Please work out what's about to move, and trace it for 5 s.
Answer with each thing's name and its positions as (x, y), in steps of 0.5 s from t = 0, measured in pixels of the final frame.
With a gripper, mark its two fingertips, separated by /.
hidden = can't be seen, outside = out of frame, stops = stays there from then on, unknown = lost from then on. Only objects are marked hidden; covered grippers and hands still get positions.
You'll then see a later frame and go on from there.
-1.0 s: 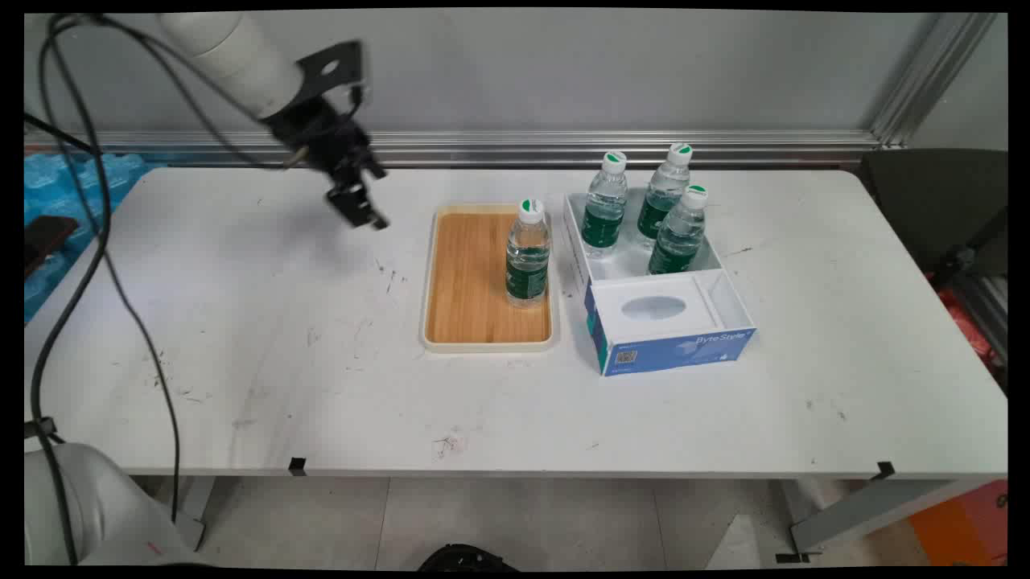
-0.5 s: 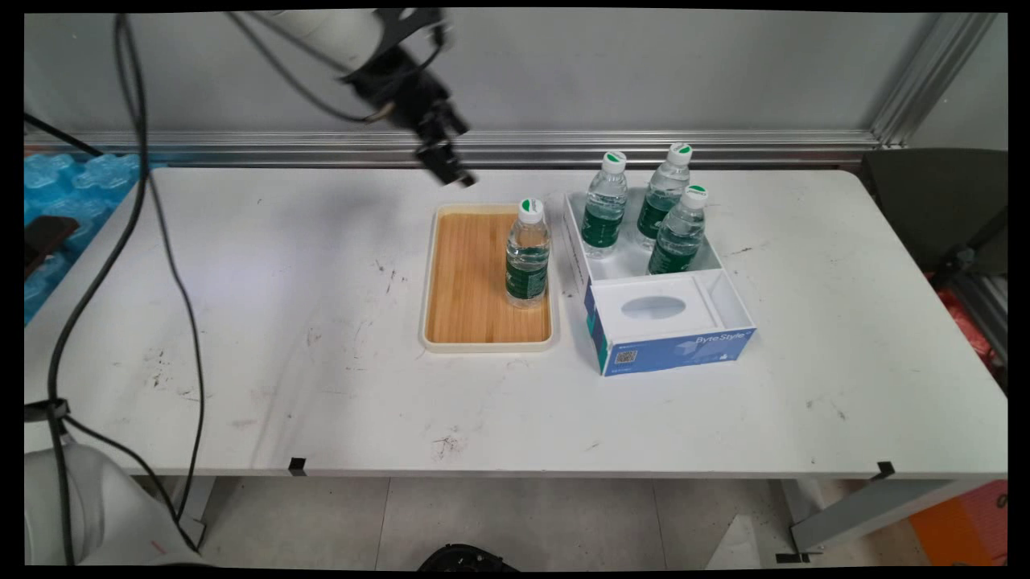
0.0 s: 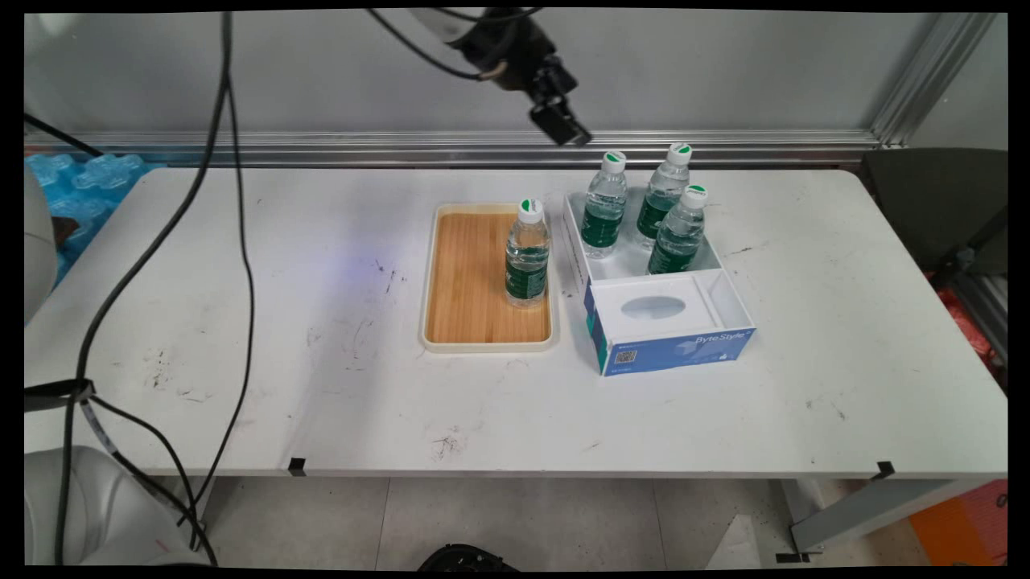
water bottle with green label: (603, 207) (603, 207) (603, 207) (603, 207) (603, 207) (602, 206) (608, 200) (616, 169) (591, 127) (523, 138) (462, 166)
black robot gripper: (584, 142)/(573, 87) (612, 161)/(601, 109) (620, 179)/(609, 128) (618, 195)/(607, 146) (616, 212)/(605, 164) (621, 213)/(612, 186) (626, 206)/(617, 182) (634, 173)/(625, 149) (612, 132)/(603, 108) (541, 142)/(537, 117) (476, 172)/(476, 146)

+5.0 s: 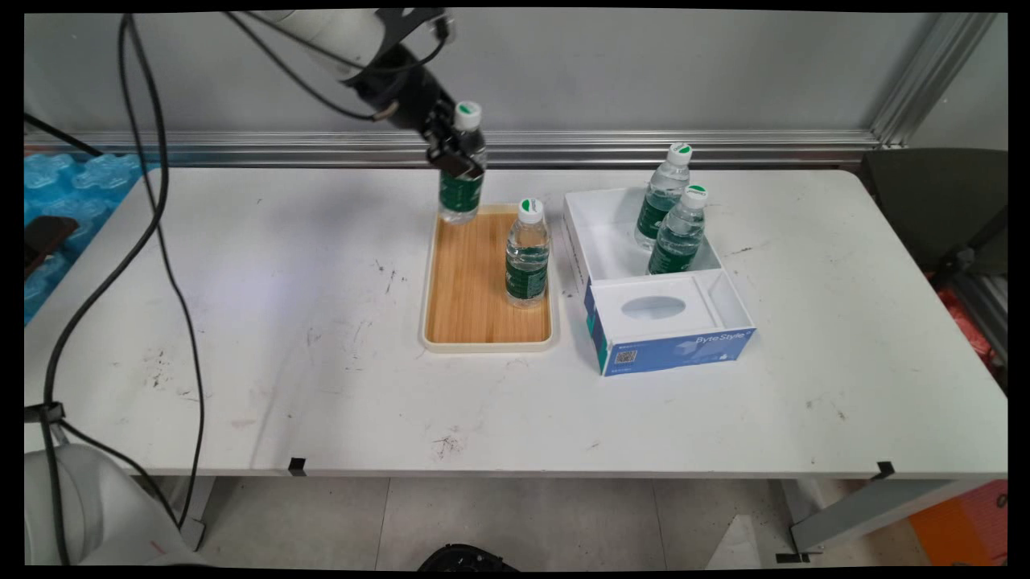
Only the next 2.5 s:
water bottle with green label: (462, 166) (439, 203) (439, 230) (457, 248) (463, 257) (465, 257)
black robot gripper: (476, 172)/(476, 146) (454, 210)/(455, 183) (455, 241)/(455, 212) (471, 258)/(471, 229) (476, 267)/(476, 238) (473, 278)/(475, 224)

